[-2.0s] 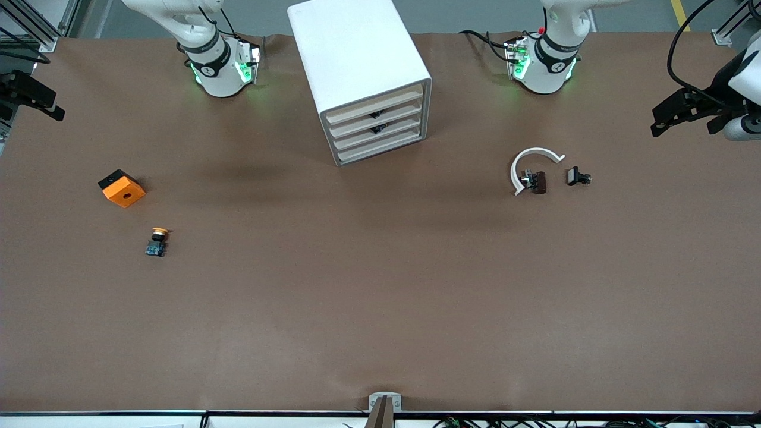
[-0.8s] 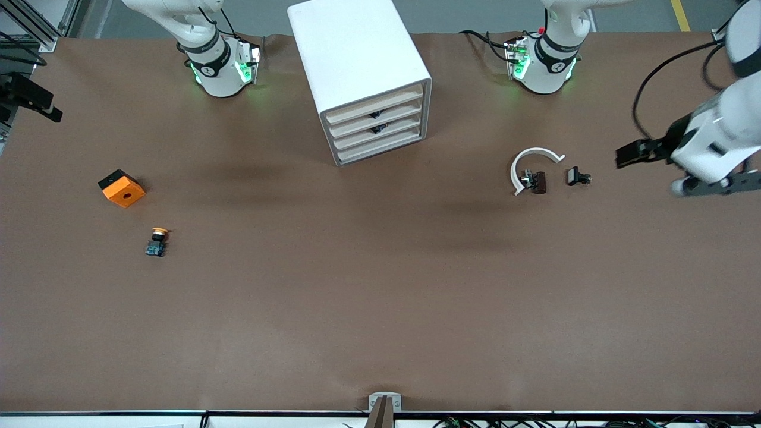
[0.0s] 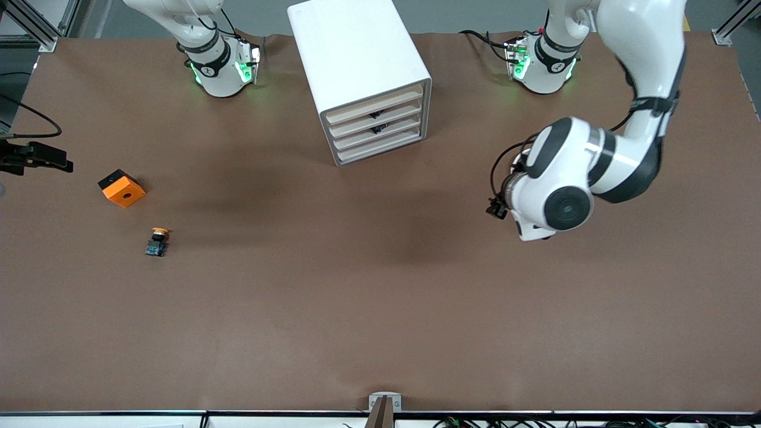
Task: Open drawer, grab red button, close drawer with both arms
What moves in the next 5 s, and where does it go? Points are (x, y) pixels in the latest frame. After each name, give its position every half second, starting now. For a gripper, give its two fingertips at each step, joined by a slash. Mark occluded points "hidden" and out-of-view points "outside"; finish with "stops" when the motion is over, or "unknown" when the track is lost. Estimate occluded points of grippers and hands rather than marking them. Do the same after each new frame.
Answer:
red push button: hidden hidden hidden hidden hidden hidden hidden (391, 130) (400, 146) (405, 155) (404, 156)
white drawer: (361, 78) (361, 78) (361, 78) (361, 78) (361, 78) (361, 78) (367, 94) (373, 111) (381, 127) (384, 136) (383, 138)
robot's left gripper: (493, 199)/(512, 168) (444, 192)/(446, 161) (412, 170)/(411, 140) (397, 146)/(395, 127) (396, 132)/(393, 117) (390, 122)/(388, 109) (391, 121)/(390, 117) (405, 148)/(404, 145) (413, 166)/(412, 162) (421, 181)/(419, 170) (434, 198)/(431, 172)
robot's right gripper: (23, 170)/(69, 167) (28, 166)/(72, 172) (66, 160)/(103, 176) (113, 158)/(145, 180) (170, 154)/(199, 180) (221, 146)/(248, 174) (244, 142)/(271, 170) (275, 136)/(301, 164) (318, 145)/(343, 172) (346, 142)/(373, 166) (363, 144)/(390, 167)

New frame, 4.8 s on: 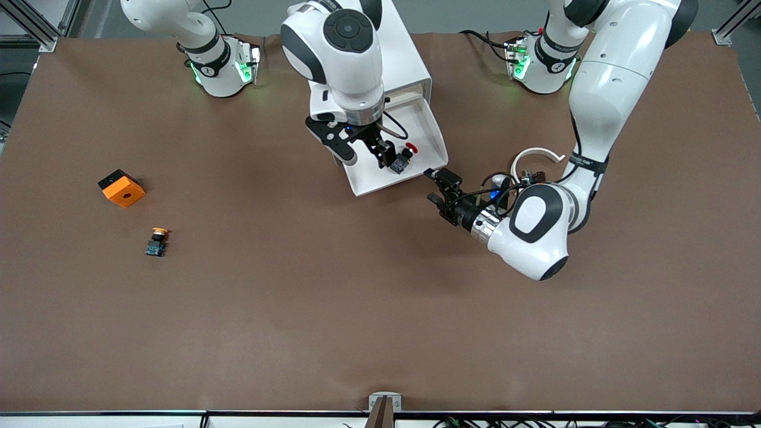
robot's left gripper: (429, 193)/(426, 171) (445, 209)/(442, 179) (476, 230)/(476, 195) (499, 233)/(509, 194) (489, 221)/(515, 191) (474, 204)/(505, 182) (467, 190)/(501, 174) (460, 185)/(494, 174) stops
robot's right gripper: (355, 141)/(382, 165) (372, 146)/(399, 168) (379, 153)/(406, 174) (381, 158)/(407, 177) (384, 155)/(411, 175) (387, 158)/(414, 177) (392, 164)/(413, 177) (398, 167)/(410, 175) (397, 167)/(411, 175) (393, 160)/(421, 176) (397, 155)/(426, 166)

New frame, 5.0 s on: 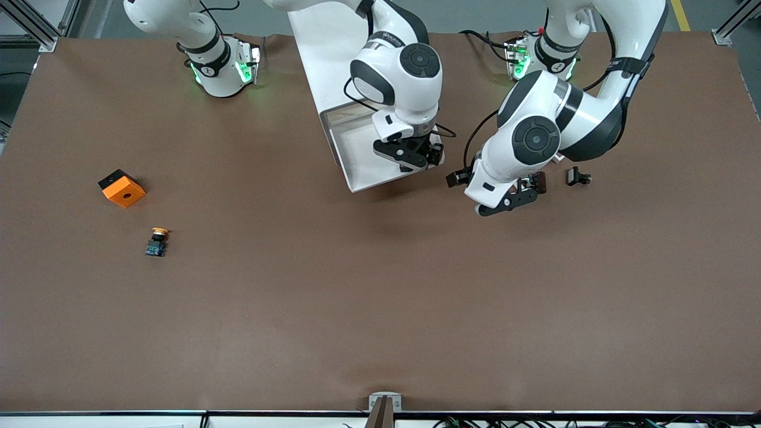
red push button: (415, 152) (414, 154) (406, 159) (358, 176) (264, 204) (224, 220) (188, 236) (176, 243) (181, 243) (186, 244) (190, 244)
white drawer: (380, 134) (380, 135) (381, 137) (383, 140) (383, 140) (383, 140) (383, 140) (378, 127) (371, 105) (363, 82) (361, 78)
robot's left gripper: (456, 181)/(490, 171) (459, 181)/(493, 170) (460, 180)/(494, 169) (460, 179)/(494, 168) (445, 180)/(478, 169) (426, 190)/(458, 181) (419, 198)/(451, 192) (408, 189)/(440, 182) (390, 165)/(420, 156) (378, 136)/(407, 126) (376, 131)/(404, 120)
robot's right gripper: (397, 155)/(426, 166) (401, 160)/(419, 166) (400, 166)/(414, 171) (361, 171)/(377, 175) (267, 199)/(285, 203) (188, 242)/(204, 245) (165, 249)/(179, 252) (168, 251)/(181, 254) (172, 252)/(185, 255) (176, 249)/(189, 252) (179, 249)/(191, 252)

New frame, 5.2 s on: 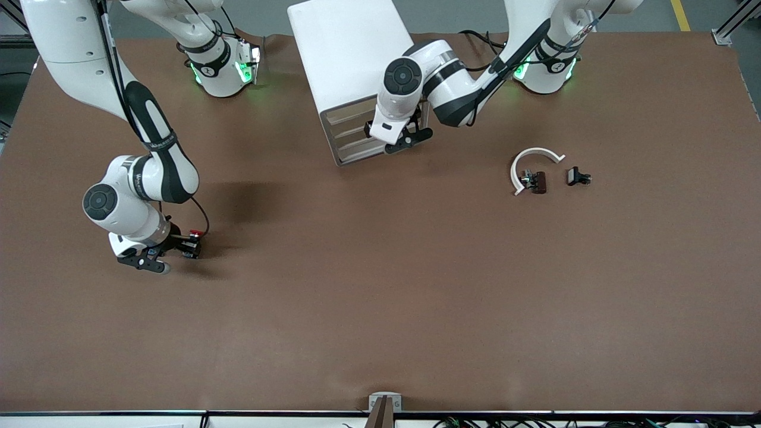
robot's left gripper: (376, 134)/(404, 122) (395, 175)/(423, 159) (450, 222)/(477, 200) (518, 233)/(553, 216) (558, 223)/(596, 208) (605, 210)/(644, 191) (620, 200)/(664, 183) (643, 168)/(693, 158) (639, 137)/(688, 129) (629, 131)/(678, 125) (627, 131)/(677, 125)
robot's right gripper: (183, 249)/(195, 252) (179, 239)/(202, 245) (136, 222)/(169, 228) (95, 210)/(132, 215) (59, 189)/(100, 194) (36, 170)/(79, 177) (24, 160)/(69, 167) outside/(44, 142) (4, 115)/(49, 122) (8, 100)/(54, 106) (24, 121)/(68, 126)

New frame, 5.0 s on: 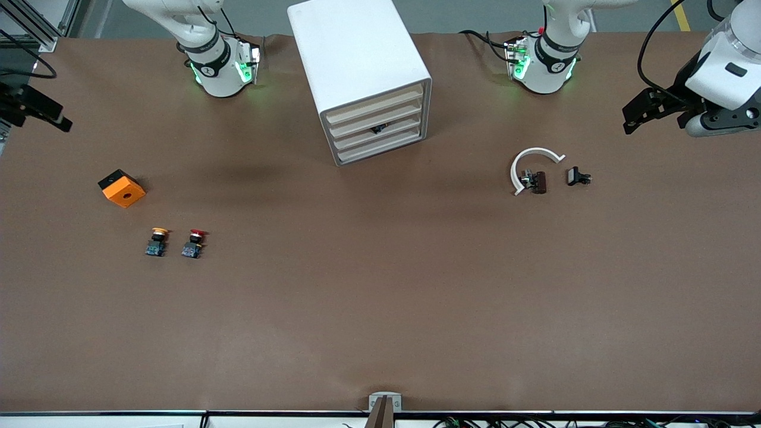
robot's left gripper: (627, 131)/(677, 125) (627, 130)/(676, 125) (628, 134)/(677, 128) (630, 139)/(679, 134) (632, 148)/(681, 142) (633, 150)/(681, 144) (632, 151)/(681, 146) (631, 152)/(679, 146) (632, 152)/(680, 146) (649, 137)/(696, 130) (627, 96)/(670, 89)
robot's right gripper: (26, 123)/(70, 128) (40, 125)/(85, 128) (30, 107)/(77, 110) stops

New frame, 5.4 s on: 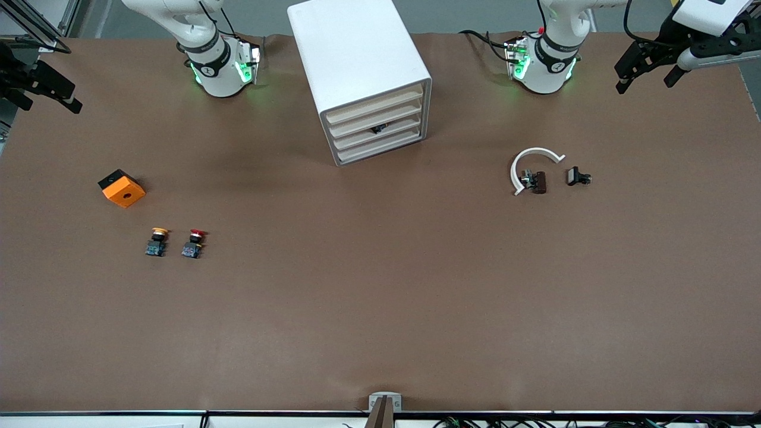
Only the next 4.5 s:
robot's left gripper: (620, 92)/(664, 86) (625, 110)/(669, 104) (627, 151)/(672, 146) (624, 178)/(670, 174) (626, 183)/(671, 179) (628, 186)/(673, 181) (625, 183)/(670, 179) stops
robot's right gripper: (32, 107)/(78, 110) (35, 107)/(81, 110) (35, 107)/(81, 110) (35, 107)/(81, 110) (39, 104)/(84, 107) (34, 103)/(80, 106) (21, 114)/(69, 117) stops

